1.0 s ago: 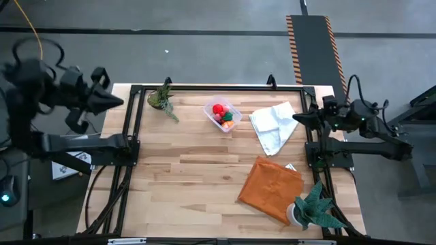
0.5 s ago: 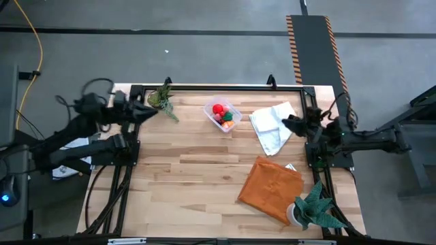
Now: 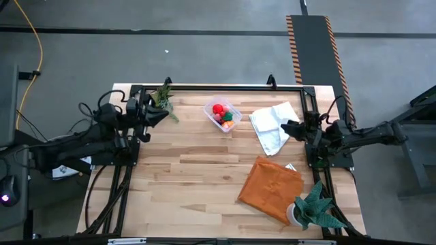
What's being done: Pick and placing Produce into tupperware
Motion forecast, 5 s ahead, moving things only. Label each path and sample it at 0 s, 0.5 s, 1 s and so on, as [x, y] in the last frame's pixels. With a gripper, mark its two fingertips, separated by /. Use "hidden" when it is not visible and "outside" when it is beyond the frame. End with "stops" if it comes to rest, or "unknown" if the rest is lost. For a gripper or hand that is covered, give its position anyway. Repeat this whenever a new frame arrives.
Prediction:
robot's left gripper: [169, 112]/[169, 112] [171, 117]/[171, 117] [172, 121]/[172, 121] [178, 130]/[178, 130] [178, 143]/[178, 143] [174, 156]/[174, 156] stops
robot's right gripper: [281, 126]/[281, 126] [278, 129]/[278, 129] [279, 130]/[279, 130] [279, 130]/[279, 130] [279, 132]/[279, 132] [281, 131]/[281, 131] [292, 125]/[292, 125] [290, 124]/[290, 124] [280, 134]/[280, 134] [272, 139]/[272, 139] [270, 144]/[270, 144]

